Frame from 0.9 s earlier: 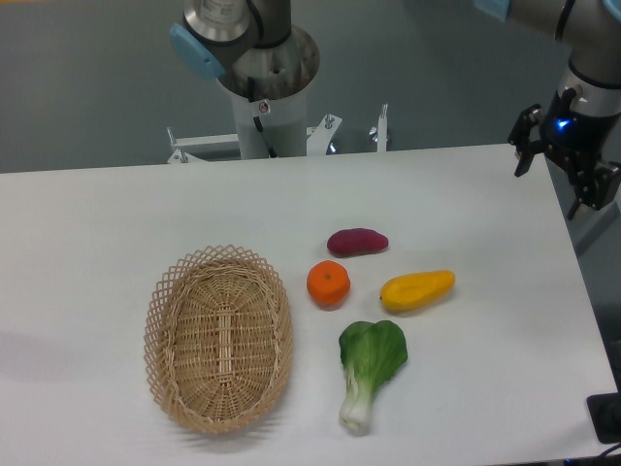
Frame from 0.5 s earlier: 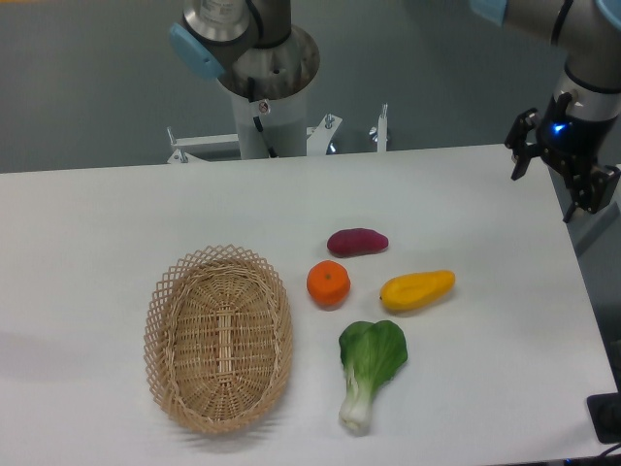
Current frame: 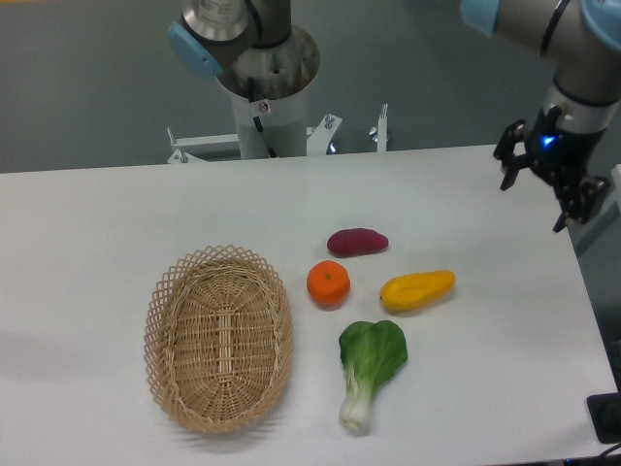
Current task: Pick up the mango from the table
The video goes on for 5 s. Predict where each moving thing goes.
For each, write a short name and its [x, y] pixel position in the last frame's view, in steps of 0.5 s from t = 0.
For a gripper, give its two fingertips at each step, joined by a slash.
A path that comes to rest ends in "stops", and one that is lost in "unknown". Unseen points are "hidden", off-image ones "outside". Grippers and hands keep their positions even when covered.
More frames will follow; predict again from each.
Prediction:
yellow mango: [416, 291] [416, 291] [416, 291] [416, 291] [416, 291] [425, 293] [436, 294] [446, 296] [437, 311] [402, 309] [388, 293]
gripper: [561, 222]/[511, 185] [504, 271]/[463, 231] [476, 297]/[441, 257] [447, 306]/[418, 266] [439, 309]/[410, 269] [433, 312]/[405, 276] [430, 307]/[413, 286] [457, 308]/[437, 288] [458, 326]/[429, 308] [419, 321]/[386, 305] [406, 300]/[374, 283]

